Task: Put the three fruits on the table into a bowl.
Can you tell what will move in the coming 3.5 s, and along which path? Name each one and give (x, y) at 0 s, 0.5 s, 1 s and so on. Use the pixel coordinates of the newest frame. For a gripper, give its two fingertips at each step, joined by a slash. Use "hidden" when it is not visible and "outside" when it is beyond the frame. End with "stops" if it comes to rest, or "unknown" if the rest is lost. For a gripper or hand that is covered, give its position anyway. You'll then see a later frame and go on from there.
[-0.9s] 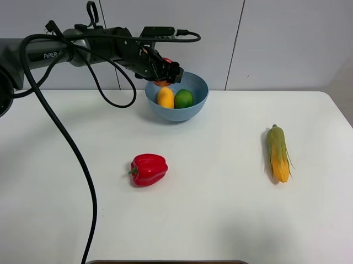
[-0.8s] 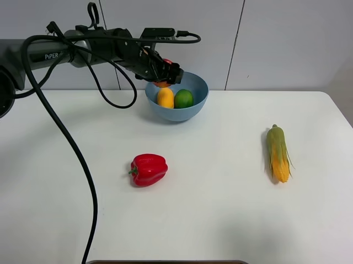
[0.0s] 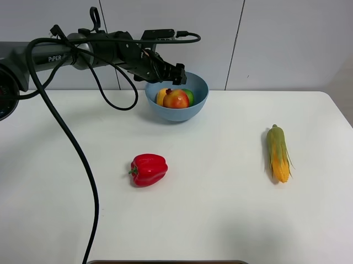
black robot gripper: (178, 85)/(150, 82) (137, 66)/(96, 59) (96, 47)/(43, 36) outside outside outside outside outside

